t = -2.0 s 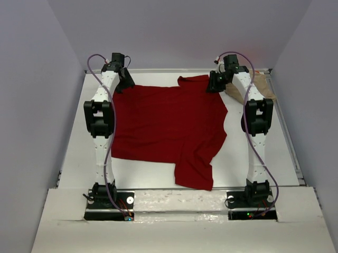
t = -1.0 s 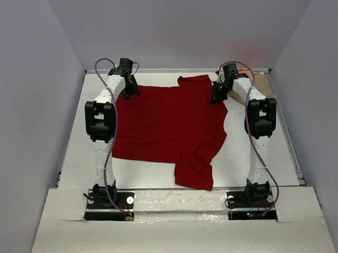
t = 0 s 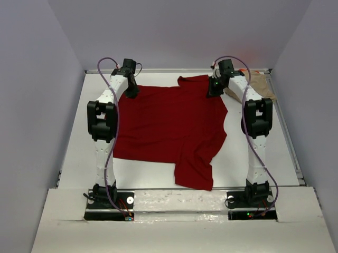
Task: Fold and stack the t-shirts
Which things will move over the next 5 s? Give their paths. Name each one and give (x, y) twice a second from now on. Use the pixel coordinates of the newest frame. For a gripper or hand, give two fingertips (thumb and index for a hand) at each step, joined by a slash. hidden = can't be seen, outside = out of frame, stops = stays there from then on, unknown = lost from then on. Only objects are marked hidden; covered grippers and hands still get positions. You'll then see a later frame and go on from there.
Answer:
robot's left gripper: (133, 98)/(133, 98) (134, 103)/(134, 103) (135, 104)/(135, 104) (136, 106)/(136, 106) (135, 109)/(135, 109) (135, 111)/(135, 111) (135, 106)/(135, 106) (135, 101)/(135, 101) (130, 92)/(133, 91) (128, 88)/(136, 84) (128, 93)/(136, 90)
robot's right gripper: (207, 97)/(207, 97) (206, 100)/(206, 100) (206, 99)/(206, 99) (206, 101)/(206, 101) (207, 103)/(207, 103) (206, 105)/(206, 105) (206, 102)/(206, 102) (206, 99)/(206, 99) (202, 87)/(212, 86) (211, 86)/(220, 87) (213, 94)/(213, 94)

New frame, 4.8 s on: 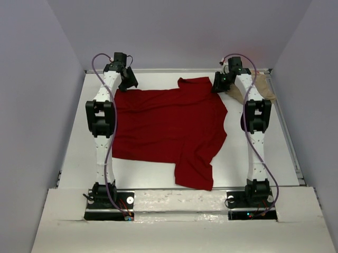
human hand: outside outside outside (139, 239)/(145, 210) (149, 232)/(154, 202) outside outside outside outside outside outside
robot's left gripper: (128, 91)/(136, 87) (136, 88)/(142, 86) (137, 93)/(137, 93) (138, 106)/(138, 106) (141, 121)/(141, 121) (143, 131)/(143, 131) (139, 128)/(139, 128) (130, 119)/(130, 119) (126, 123)/(126, 123) (125, 124)/(125, 124) (126, 126)/(126, 126)
robot's right gripper: (212, 91)/(215, 92) (210, 84)/(216, 84) (212, 92)/(212, 92) (204, 109)/(204, 109) (209, 128)/(209, 128) (209, 136)/(209, 136) (207, 135)/(207, 135) (209, 134)/(209, 134) (209, 150)/(213, 149) (210, 152)/(215, 153) (202, 168)/(207, 167)

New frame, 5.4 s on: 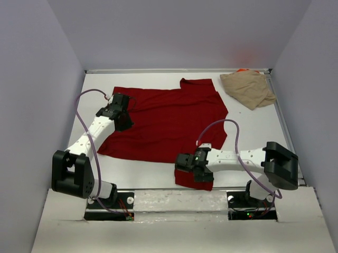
robot's right gripper: (202, 179)/(208, 179) (202, 186)/(208, 186) (201, 178)/(207, 179) (207, 179)/(213, 181) (211, 182)/(216, 184) (209, 182)/(213, 184) (203, 184)/(208, 186) (205, 184)/(209, 186) (207, 184)/(212, 186) (211, 186)/(217, 188) (204, 185)/(208, 186)

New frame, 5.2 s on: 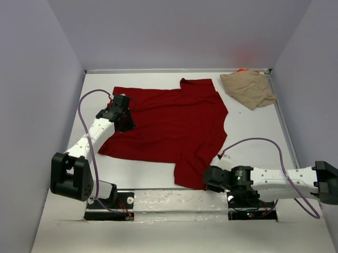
dark red t-shirt: (169, 130) (169, 130) (169, 129) (168, 127) (168, 126) (168, 126) (167, 125) (167, 125) (167, 125) (167, 125) (167, 122)
robot's left gripper: (131, 128)/(131, 128) (130, 128)/(130, 128) (129, 129)/(129, 129) (128, 130)/(128, 130) (128, 133)/(128, 133) (119, 138)/(120, 138) (105, 145)/(106, 145) (98, 151)/(105, 145) (97, 153)/(102, 149) (99, 150)/(99, 150) (94, 138)/(94, 138)
robot's right gripper: (205, 185)/(205, 185) (202, 181)/(202, 181) (202, 172)/(202, 172) (206, 153)/(206, 153) (212, 144)/(212, 144) (210, 139)/(210, 139) (213, 140)/(213, 140) (212, 137)/(212, 137) stops

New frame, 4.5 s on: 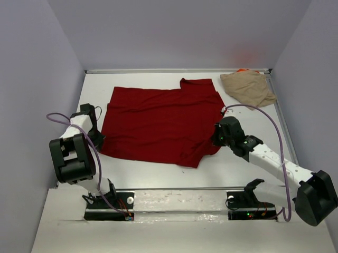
dark red t-shirt: (167, 125) (167, 122) (167, 118) (167, 115) (168, 114) stops
robot's left gripper: (99, 150)/(99, 150) (95, 139)/(95, 139) (96, 131)/(96, 131) (99, 124)/(99, 124) (104, 119)/(104, 119) (108, 117)/(108, 117) (108, 118)/(108, 118) (102, 124)/(116, 115) (96, 122)/(111, 112) (103, 129)/(116, 121) (105, 130)/(117, 124)
robot's right gripper: (212, 137)/(212, 137) (214, 137)/(214, 137) (215, 121)/(215, 121) (222, 119)/(222, 119) (225, 111)/(225, 111) (225, 105)/(225, 105) (225, 108)/(225, 108) (218, 105)/(229, 107) (214, 110)/(225, 113) (212, 129)/(219, 130) (217, 134)/(225, 135)

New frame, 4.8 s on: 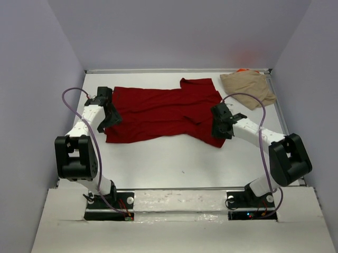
robot's left gripper: (104, 131)/(116, 125) (105, 130)/(118, 124) (110, 137)/(121, 131) (102, 142)/(110, 135) (105, 142)/(112, 136) (110, 139)/(110, 139) (109, 139)/(109, 139) (109, 140)/(109, 140) (103, 143)/(103, 143) (97, 147)/(97, 147) (96, 145)/(96, 145)
robot's right gripper: (216, 135)/(224, 136) (214, 135)/(222, 136) (213, 136)/(221, 137) (212, 130)/(220, 131) (213, 128)/(221, 129) (213, 128)/(222, 130) (211, 140)/(221, 142) (218, 142)/(218, 142) (227, 133)/(227, 133) (228, 136)/(228, 136) (230, 133)/(230, 133)

